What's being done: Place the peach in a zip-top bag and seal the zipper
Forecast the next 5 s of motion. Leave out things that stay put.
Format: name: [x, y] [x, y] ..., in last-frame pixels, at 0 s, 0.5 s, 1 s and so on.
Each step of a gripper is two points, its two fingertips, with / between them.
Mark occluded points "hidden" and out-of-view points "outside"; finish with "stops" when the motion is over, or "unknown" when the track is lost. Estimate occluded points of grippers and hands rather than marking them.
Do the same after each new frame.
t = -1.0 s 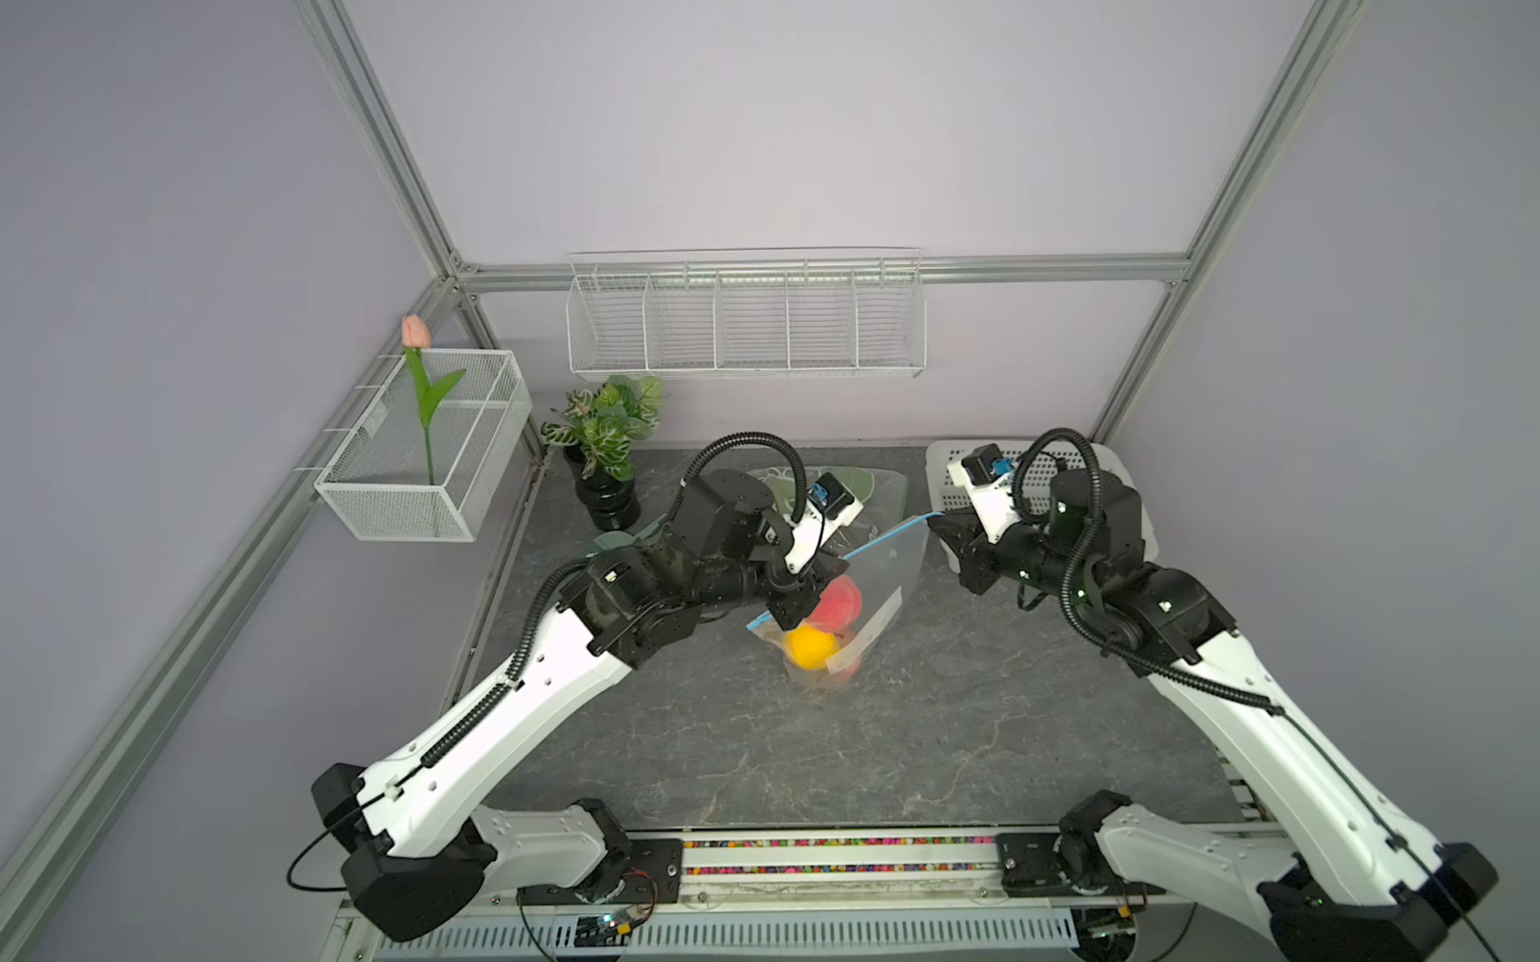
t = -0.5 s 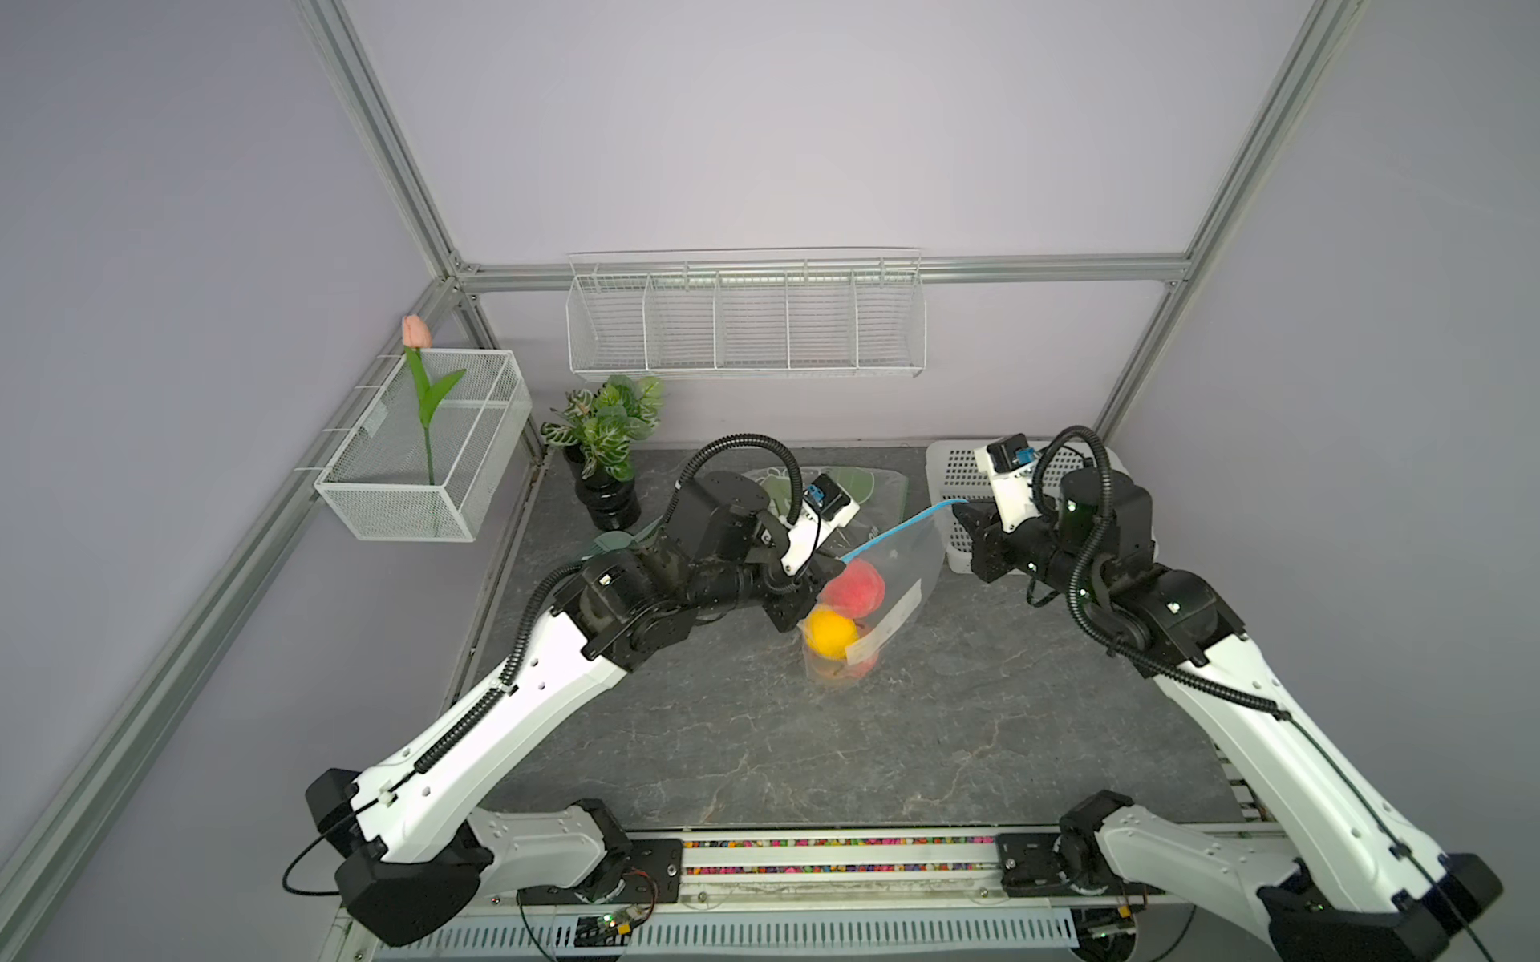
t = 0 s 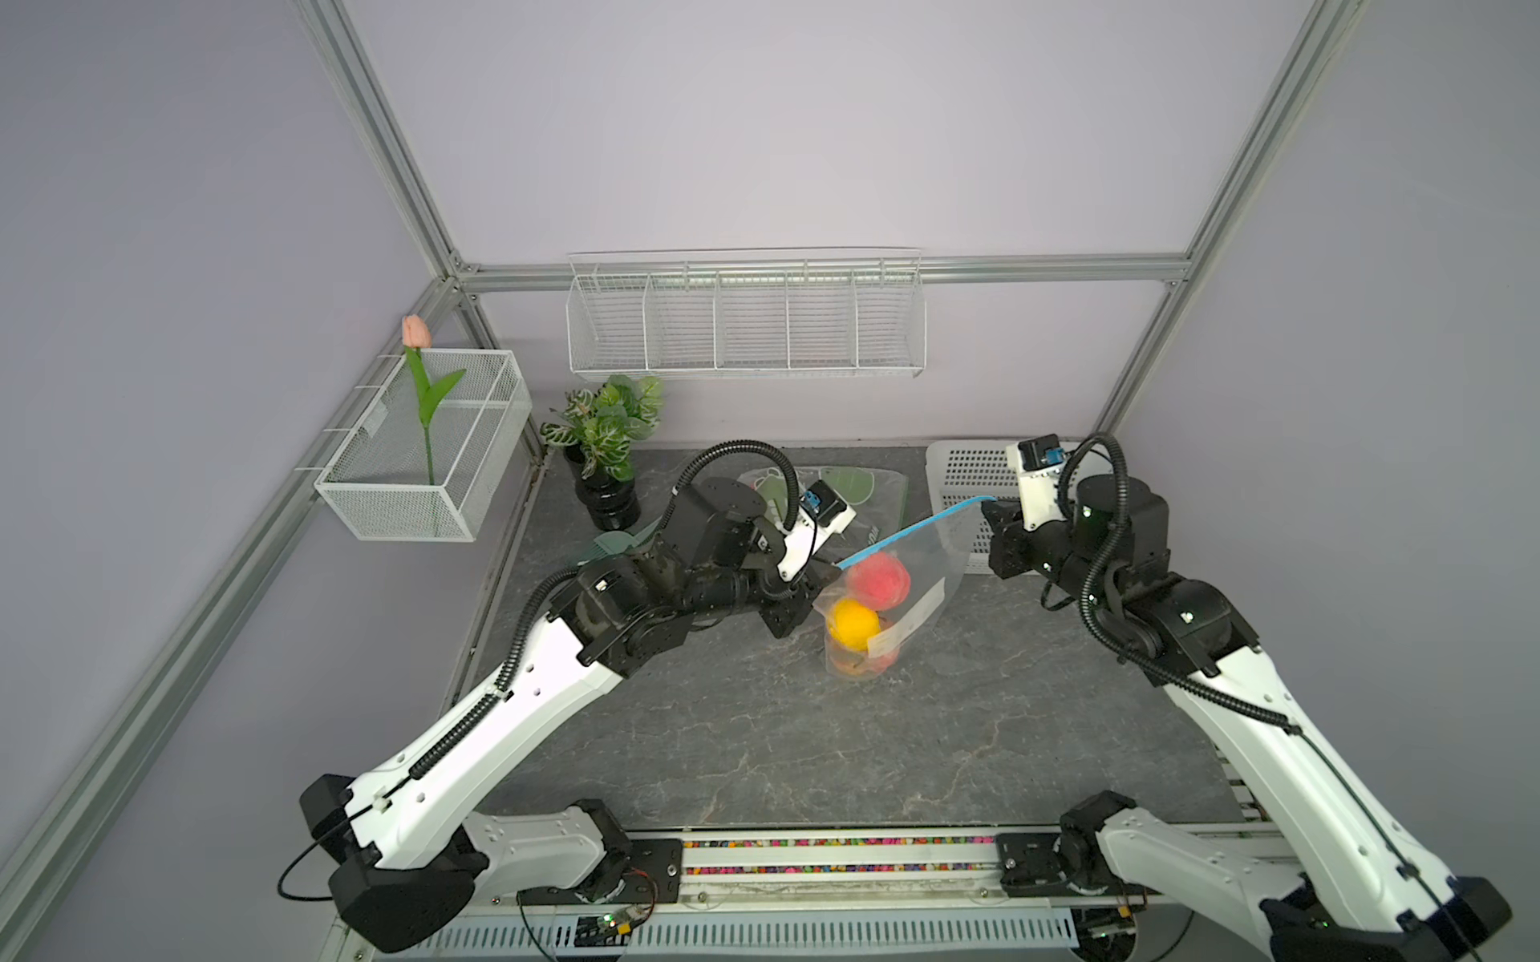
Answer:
clear zip-top bag of fruit with blue zipper: [885, 592] [895, 592] [891, 600] [884, 607] [883, 609] [883, 610] [881, 608] [835, 584] [700, 584] [731, 625] [763, 638]
robot's left gripper: [830, 567]/[835, 574] [828, 567]/[833, 574] [819, 564]/[835, 585] [840, 543]/[868, 576] [866, 544]/[892, 574] [888, 565]/[905, 584] [893, 574]/[893, 574] [822, 553]/[822, 553] [696, 558]/[697, 558] [752, 586]/[753, 586] [844, 617]/[844, 617]
robot's right gripper: [985, 504]/[987, 504] [996, 501]/[998, 501] [970, 517]/[972, 516] [956, 530]/[957, 528] [952, 531]/[954, 529] [952, 531]/[954, 529] [945, 534]/[960, 523] [949, 536]/[994, 508] [941, 531]/[987, 504] [940, 533]/[986, 506] [944, 546]/[991, 520]

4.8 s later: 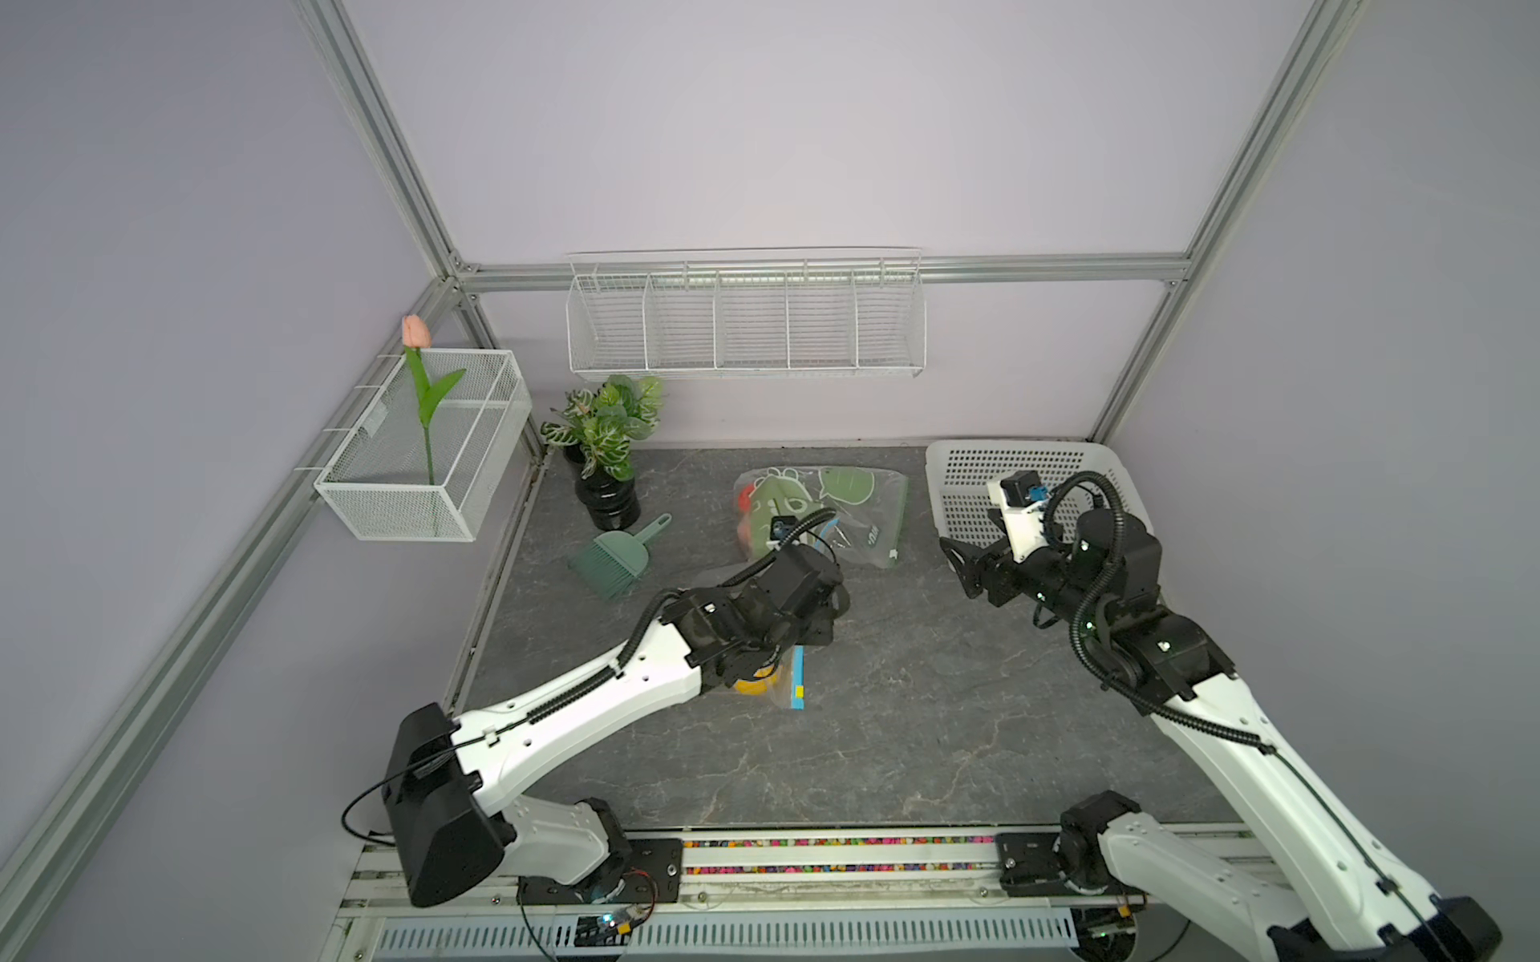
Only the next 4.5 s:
clear zip-top bag of fruit with blue zipper: [753, 635] [777, 642] [798, 642] [802, 649] stops
robot's left gripper: [810, 601]/[811, 601] [862, 622]/[862, 622] [876, 619]/[885, 618] [860, 601]/[907, 599] [729, 583]/[779, 581] [570, 594]/[621, 577] [540, 604]/[606, 579] [576, 589]/[639, 577] [591, 581]/[651, 573] [582, 572]/[641, 561]
robot's right gripper: [942, 540]/[988, 514] [948, 549]/[996, 522] [953, 554]/[1003, 526] [960, 569]/[1011, 543] [1008, 576]/[1071, 570] [1046, 598]/[1112, 606] [1037, 611]/[1104, 622] [1014, 589]/[1074, 594] [1003, 586]/[1059, 587] [1008, 568]/[1060, 570]

